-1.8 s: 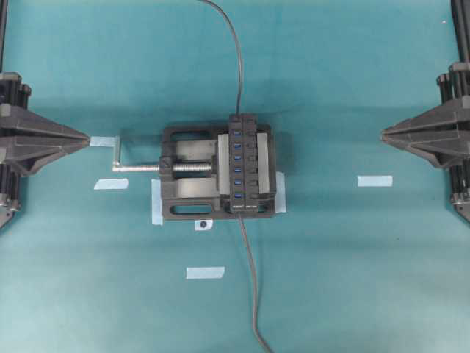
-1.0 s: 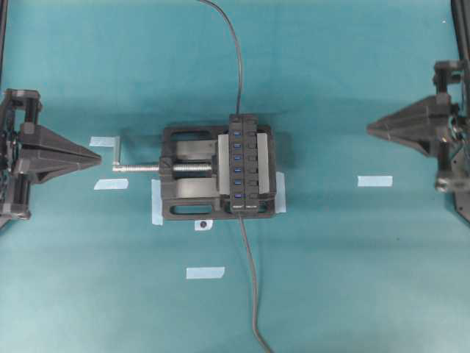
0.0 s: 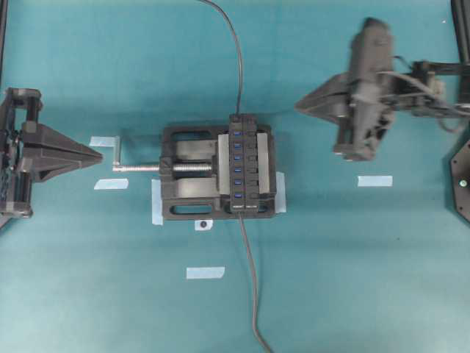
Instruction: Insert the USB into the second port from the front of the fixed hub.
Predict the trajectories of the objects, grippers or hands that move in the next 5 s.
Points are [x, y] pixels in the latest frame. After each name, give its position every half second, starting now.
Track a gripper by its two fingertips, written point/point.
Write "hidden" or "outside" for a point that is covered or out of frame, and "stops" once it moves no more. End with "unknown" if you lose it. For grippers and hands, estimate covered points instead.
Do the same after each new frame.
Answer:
robot's right gripper: [300, 106]/[300, 106] [268, 110]/[268, 110] [255, 116]/[255, 116] [252, 114]/[252, 113] [246, 136]/[252, 92] [236, 134]/[242, 94] [234, 133]/[241, 93] [236, 124]/[240, 99] [239, 118]/[241, 107] [239, 116]/[240, 111] [238, 117]/[239, 112]

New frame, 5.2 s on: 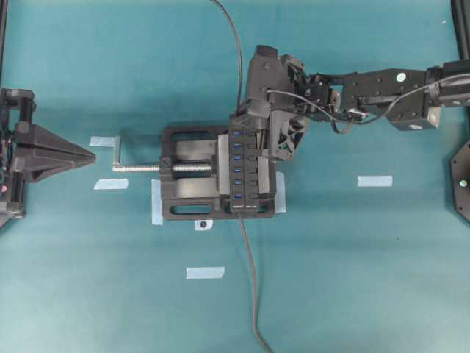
black USB plug with cable: [236, 117] [236, 113] [235, 124] [236, 143] [237, 160] [237, 173] [237, 177] [237, 177] [237, 177] [237, 178] hidden
robot's right gripper: [238, 117]/[239, 112] [239, 111]/[240, 106] [237, 123]/[238, 118] [236, 142]/[236, 137] [240, 161]/[240, 156] [236, 176]/[236, 171] [236, 180]/[237, 175] [237, 178]/[237, 174] stops

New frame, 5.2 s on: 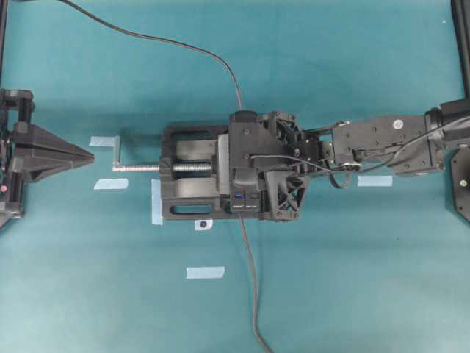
robot's right gripper: [239, 179]/[239, 174] [240, 181]/[240, 176] [243, 182]/[243, 177] [243, 182]/[243, 178] [244, 183]/[244, 179] [245, 183]/[245, 178] [243, 191]/[243, 172] [242, 197]/[242, 164] [241, 197]/[241, 164] [252, 193]/[251, 157] [267, 188]/[267, 152]

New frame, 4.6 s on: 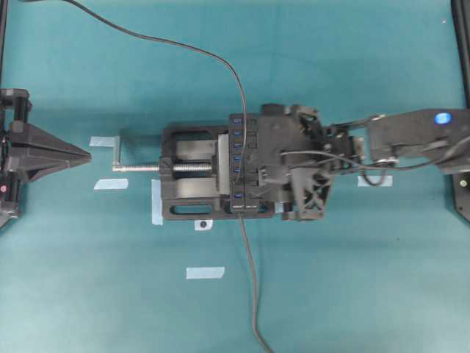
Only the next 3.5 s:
robot's right gripper: [256, 192]/[256, 156] [269, 187]/[269, 151] [281, 186]/[280, 149] [284, 186]/[283, 148] stops

